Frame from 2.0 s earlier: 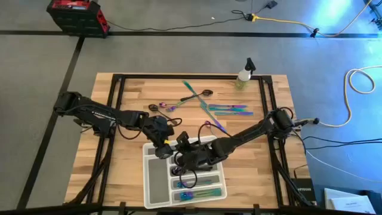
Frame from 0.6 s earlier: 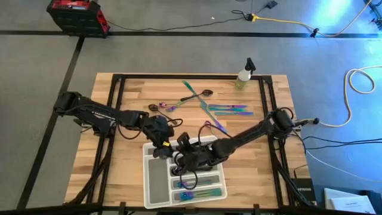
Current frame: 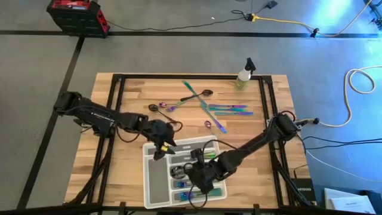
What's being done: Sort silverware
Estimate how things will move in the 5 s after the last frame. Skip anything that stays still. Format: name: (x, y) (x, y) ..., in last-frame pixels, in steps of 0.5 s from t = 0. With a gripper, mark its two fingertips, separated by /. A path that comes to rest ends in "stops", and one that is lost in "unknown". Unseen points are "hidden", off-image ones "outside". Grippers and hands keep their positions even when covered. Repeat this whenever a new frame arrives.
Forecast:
large dark spoon: (161, 113) (161, 113) (161, 113) (161, 113) (161, 113) (161, 113) (161, 113) (161, 113) (161, 113) (162, 116) (166, 124)
left gripper: (177, 145)/(175, 153) (174, 138)/(175, 146) (173, 139)/(173, 147) (172, 137)/(173, 146) (171, 132)/(171, 140) (170, 127)/(169, 135) (169, 120)/(166, 129) (165, 112)/(161, 120) (165, 113)/(161, 118) (163, 117)/(161, 119) (163, 124)/(162, 126)

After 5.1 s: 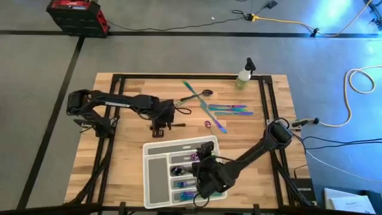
large dark spoon: (167, 125) (172, 143) (175, 150) (177, 149) (180, 148) (180, 148) (180, 148) (180, 148) (180, 150) (187, 167) (187, 170)
left gripper: (164, 125)/(162, 128) (170, 144)/(168, 146) (174, 151)/(171, 153) (175, 151)/(173, 152) (177, 150)/(175, 152) (177, 150)/(175, 152) (178, 150)/(175, 152) (179, 149)/(174, 152) (180, 145)/(173, 150) (178, 139)/(174, 145) (182, 143)/(180, 149)
right gripper: (198, 153)/(201, 158) (189, 156)/(193, 158) (184, 155)/(188, 156) (182, 153)/(186, 153) (180, 150)/(184, 149) (180, 148)/(183, 147) (180, 148)/(182, 147) (180, 148)/(182, 147) (180, 150)/(182, 149) (185, 165)/(187, 164) (190, 168)/(191, 170)

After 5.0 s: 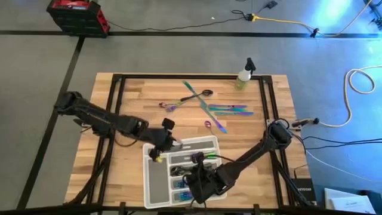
left gripper: (182, 143)/(180, 149) (174, 145)/(173, 150) (169, 147)/(168, 150) (170, 149)/(169, 152) stops

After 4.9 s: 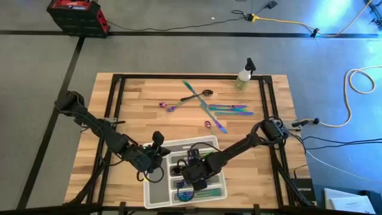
left gripper: (171, 150)/(170, 153) (171, 150)/(170, 153) (170, 150)/(169, 153) (170, 150)/(169, 153) (170, 150)/(169, 153) (170, 150)/(169, 153) (170, 150)/(169, 153) (172, 147)/(171, 150) (175, 139)/(175, 142) (183, 112)/(183, 117) (187, 102)/(187, 110)
right gripper: (187, 167)/(187, 172) (187, 167)/(187, 172) (186, 167)/(187, 172) (184, 167)/(185, 172) (183, 167)/(184, 172) (183, 167)/(184, 172) (184, 167)/(184, 172) (185, 166)/(185, 171) (187, 162)/(188, 167) (198, 147)/(200, 151) (216, 129)/(218, 129)

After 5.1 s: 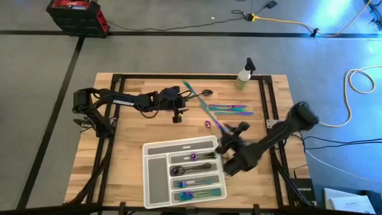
iridescent fork: (178, 105) (178, 105) (178, 105) (178, 105) (178, 105) (178, 105) (180, 105) (184, 114) (188, 124) (192, 146) (197, 168)
left gripper: (188, 101)/(188, 110) (188, 97)/(189, 106) (188, 95)/(189, 104) (183, 99)/(186, 107) (180, 101)/(183, 106) (180, 103)/(181, 105) (180, 103)/(181, 105) (181, 114)/(182, 116) (182, 124)/(183, 127) (187, 146)/(188, 148) (192, 167)/(192, 170)
right gripper: (220, 127)/(222, 125) (228, 119)/(229, 119) (233, 113)/(233, 114) (229, 115)/(229, 117) (227, 117)/(227, 119) stops

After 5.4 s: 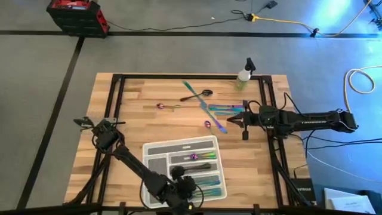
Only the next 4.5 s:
iridescent fork: (201, 185) (201, 192) stops
left gripper: (196, 185)/(196, 187) (194, 191)/(195, 193) (195, 190)/(195, 194) (197, 185)/(198, 191) (194, 170)/(195, 177) (184, 120)/(184, 128) (174, 99)/(174, 107) (170, 101)/(171, 109) (171, 104)/(172, 109) (174, 106)/(175, 109)

